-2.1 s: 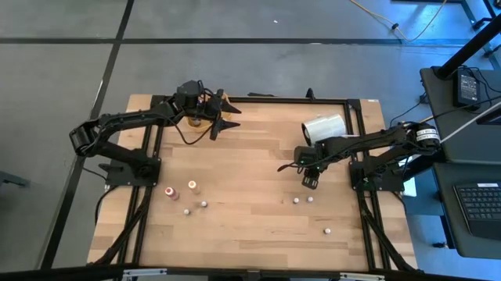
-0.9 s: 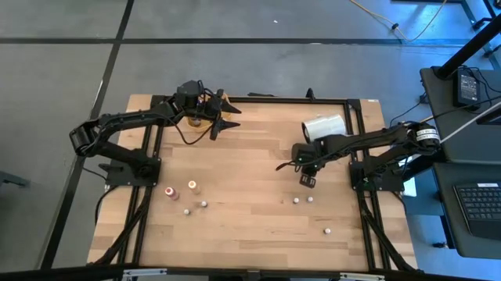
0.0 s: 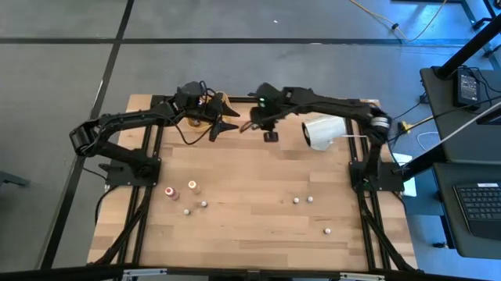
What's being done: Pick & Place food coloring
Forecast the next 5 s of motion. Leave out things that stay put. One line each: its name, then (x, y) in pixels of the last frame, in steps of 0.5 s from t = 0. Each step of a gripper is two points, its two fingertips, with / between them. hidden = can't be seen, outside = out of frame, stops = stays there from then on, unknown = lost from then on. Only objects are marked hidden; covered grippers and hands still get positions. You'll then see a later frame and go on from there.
robot's left gripper: (240, 116)/(239, 127) (237, 112)/(238, 123) (237, 112)/(238, 122) (237, 112)/(238, 122) (237, 112)/(238, 122) (238, 112)/(238, 123) (238, 112)/(238, 123) (252, 116)/(252, 128) (259, 125)/(259, 136) (256, 127)/(258, 136) (256, 131)/(257, 140)
robot's right gripper: (257, 128)/(256, 126) (251, 135)/(250, 132) (249, 135)/(248, 132) (254, 138)/(253, 134) (251, 134)/(250, 129) (261, 127)/(260, 122) (286, 114)/(289, 108) (301, 117)/(305, 111) stops

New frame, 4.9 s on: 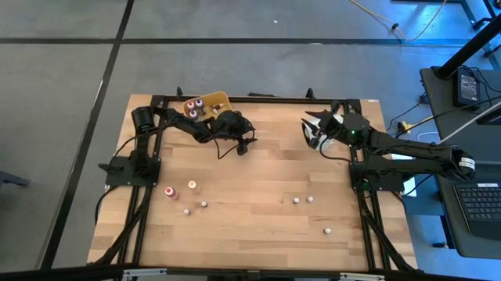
robot's left gripper: (256, 131)/(257, 140) (255, 134)/(256, 139) (254, 130)/(254, 132) (230, 102)/(232, 104) (224, 108)/(227, 109) (225, 108)/(228, 111) (225, 103)/(230, 108) (235, 96)/(239, 102) (239, 101)/(243, 107) (241, 107)/(245, 113) (240, 105)/(244, 111)
robot's right gripper: (302, 119)/(305, 112) (302, 119)/(305, 112) (302, 119)/(305, 112) (302, 119)/(305, 113) (302, 119)/(305, 113) (302, 119)/(305, 113) (299, 122)/(302, 115) (295, 134)/(300, 119) (300, 168)/(300, 151) (307, 195)/(305, 180) (309, 200)/(308, 189)

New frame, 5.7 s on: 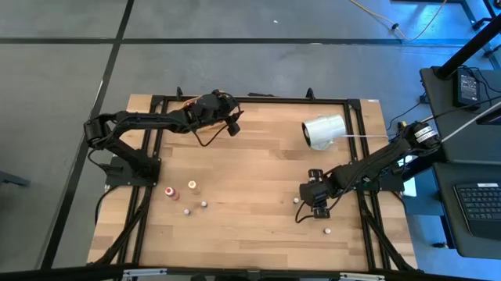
robot's left gripper: (240, 105)/(244, 111) (241, 103)/(245, 109) (242, 102)/(246, 109) (242, 102)/(246, 108) (242, 102)/(246, 109) (236, 113)/(239, 119) (236, 114)/(240, 120) (244, 122)/(246, 129) (260, 129)/(261, 136) (262, 132)/(264, 139) (260, 132)/(262, 142)
robot's right gripper: (310, 202)/(309, 195) (307, 188)/(307, 185) (282, 141)/(282, 137) (266, 125)/(266, 122) (259, 127)/(259, 124) (255, 139)/(255, 135) (258, 140)/(257, 134) (273, 136)/(274, 130) (288, 137)/(290, 131) stops

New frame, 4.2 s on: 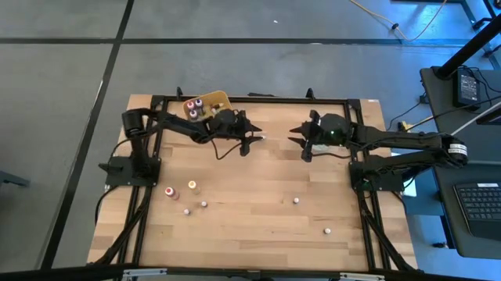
small white-capped food coloring bottle: (261, 137) (261, 137) (261, 137) (261, 137) (261, 137) (259, 137) (256, 135) (239, 109) hidden hidden hidden
robot's left gripper: (262, 131)/(263, 138) (261, 131)/(262, 139) (259, 131)/(261, 141) (258, 135)/(259, 143) (258, 134)/(259, 141) (257, 136)/(258, 141) (256, 135)/(257, 138) (235, 110)/(237, 112) (219, 112)/(222, 114) stops

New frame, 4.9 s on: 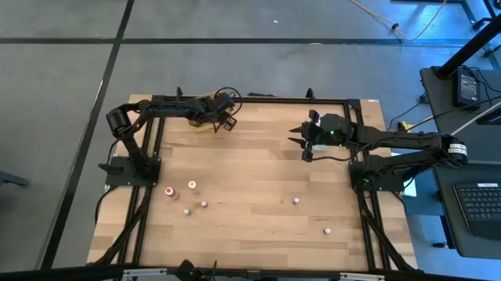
robot's left gripper: (219, 111)/(224, 115) (232, 110)/(236, 115) (231, 117)/(234, 124) (231, 118)/(234, 124) (231, 118)/(234, 124) (231, 114)/(234, 120) (231, 114)/(234, 120) (231, 114)/(234, 120) (231, 114)/(234, 120) (229, 114)/(233, 121) (226, 114)/(230, 120)
robot's right gripper: (288, 138)/(290, 131) (287, 140)/(288, 133) (284, 144)/(286, 131) (290, 174)/(287, 157) (295, 198)/(292, 185) (298, 205)/(296, 195) (296, 204)/(294, 197) (296, 204)/(295, 199) (290, 184)/(289, 180) (267, 137)/(267, 134) (255, 130)/(255, 127)

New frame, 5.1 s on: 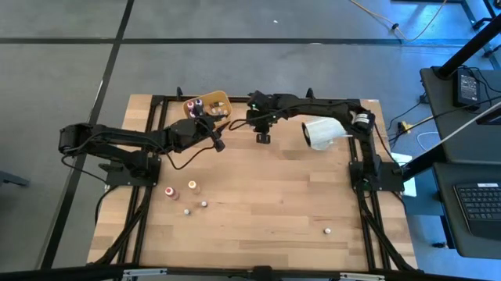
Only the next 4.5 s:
robot's left gripper: (226, 116)/(230, 121) (226, 116)/(230, 122) (226, 116)/(230, 122) (226, 114)/(230, 120) (228, 114)/(232, 121) (246, 121)/(250, 132) (255, 121)/(259, 130) (259, 124)/(263, 132) (258, 128)/(261, 135) (258, 130)/(261, 134)
robot's right gripper: (255, 131)/(255, 128) (256, 135)/(256, 131) (257, 134)/(258, 128) (266, 124)/(268, 116) (286, 134)/(289, 125) (290, 134)/(293, 125) stops

